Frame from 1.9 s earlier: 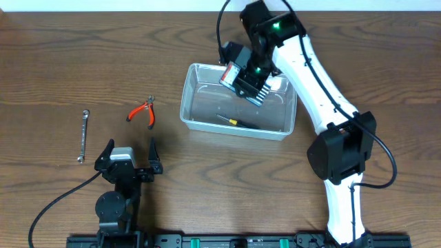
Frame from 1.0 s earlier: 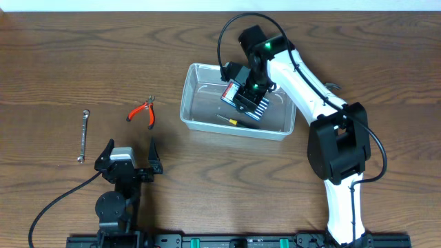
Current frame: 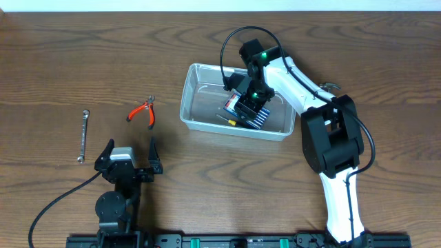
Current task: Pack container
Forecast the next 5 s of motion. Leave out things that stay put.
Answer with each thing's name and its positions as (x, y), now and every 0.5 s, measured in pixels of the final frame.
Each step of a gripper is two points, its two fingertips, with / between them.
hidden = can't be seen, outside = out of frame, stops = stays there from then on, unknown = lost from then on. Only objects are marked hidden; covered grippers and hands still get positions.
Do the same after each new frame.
robot's right gripper: (241, 119)/(251, 105) (242, 120)/(253, 106) (239, 116)/(253, 98) (234, 94)/(251, 71) (280, 42)/(312, 22) (335, 39)/(375, 34) (335, 66)/(371, 63) (327, 87)/(359, 85) (324, 92)/(355, 91) (323, 95)/(353, 96) (322, 94)/(352, 96)

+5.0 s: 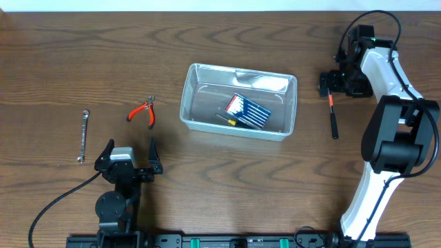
robot's right gripper: (322, 94)/(352, 96) (319, 95)/(349, 95) (319, 95)/(349, 95) (317, 99)/(347, 99) (317, 96)/(347, 96) (317, 95)/(347, 95) (316, 97)/(345, 98) (318, 98)/(343, 98) (325, 98)/(338, 98) (328, 97)/(336, 97) (331, 97)/(333, 97)

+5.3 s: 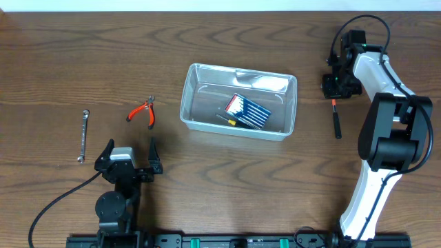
small hammer with orange and black handle: (334, 110) (338, 91) (327, 69) (286, 59) (253, 71) (244, 85) (243, 96) (244, 104) stops
robot's right gripper: (331, 97)/(333, 97) (334, 90)/(335, 89) (330, 46)/(331, 46) (259, 47)/(260, 46) (242, 61)/(242, 60) (229, 83)/(229, 82) (228, 92)/(229, 91) (230, 101)/(230, 100) (230, 101)/(230, 100) (232, 101)/(233, 101) (233, 100)/(234, 99)

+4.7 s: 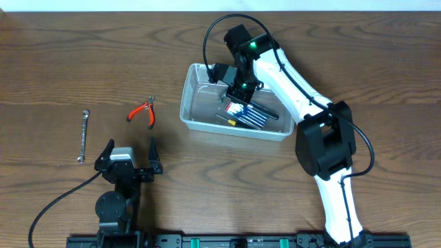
small hammer with orange and black handle: (247, 104) (247, 104) (247, 101) (249, 101) (249, 101) (250, 103) (249, 102) (242, 98) stops
robot's right gripper: (234, 100)/(234, 100) (233, 100)/(234, 99) (234, 97)/(234, 96) (236, 95)/(236, 95) (236, 95)/(236, 95) (237, 99)/(237, 98) (238, 99)/(240, 96) (237, 100)/(240, 94) (227, 84)/(240, 64) (286, 27)/(323, 11) (377, 19)/(419, 25)

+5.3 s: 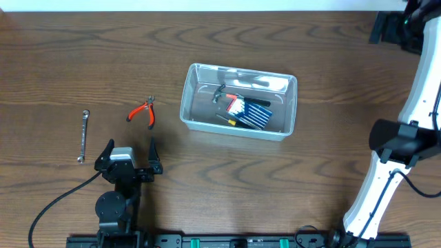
robot's left gripper: (115, 139)/(152, 139) (115, 139)/(152, 139) (127, 140)/(163, 143) (82, 93)/(130, 96) (99, 84)/(136, 82) (124, 100)/(155, 100) (130, 103)/(161, 101) (138, 113)/(168, 112) (141, 113)/(170, 111) (142, 114)/(171, 114) (143, 116)/(171, 115)
robot's right gripper: (371, 43)/(409, 53) (373, 48)/(409, 58) (370, 54)/(405, 64) stops

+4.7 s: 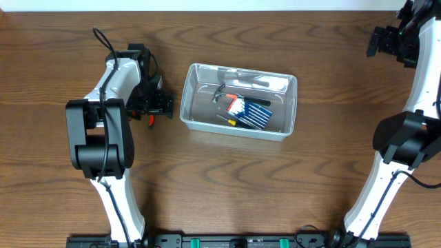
robot's left gripper: (143, 117)/(171, 116) (143, 114)/(171, 114) (142, 114)/(170, 114) (146, 112)/(174, 113) (145, 112)/(174, 112) (146, 112)/(172, 112) (150, 112)/(168, 112) (154, 112)/(164, 112) (155, 112)/(162, 112) stops

